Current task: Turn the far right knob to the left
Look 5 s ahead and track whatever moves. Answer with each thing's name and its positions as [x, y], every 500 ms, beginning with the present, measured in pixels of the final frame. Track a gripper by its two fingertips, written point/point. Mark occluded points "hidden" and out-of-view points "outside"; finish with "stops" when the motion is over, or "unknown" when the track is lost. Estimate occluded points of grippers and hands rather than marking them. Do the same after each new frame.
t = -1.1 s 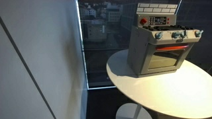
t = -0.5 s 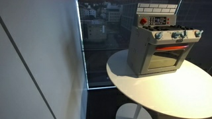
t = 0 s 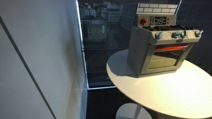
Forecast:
black robot gripper: outside outside outside outside outside [204, 22]/[211, 28] [198, 25]/[211, 32] [194, 27]/[211, 34] [193, 28]/[209, 34] [192, 28]/[208, 34] [191, 29]/[205, 35]

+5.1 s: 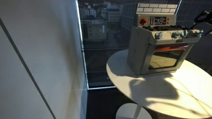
black robot gripper: [191, 29]/[204, 35] [194, 32]/[198, 36] [194, 32]/[198, 35] [194, 33]/[198, 35] [194, 33]/[197, 35] [195, 33]/[199, 34] [198, 31]/[201, 32] [201, 28]/[203, 29] [203, 27]/[205, 28] outside outside

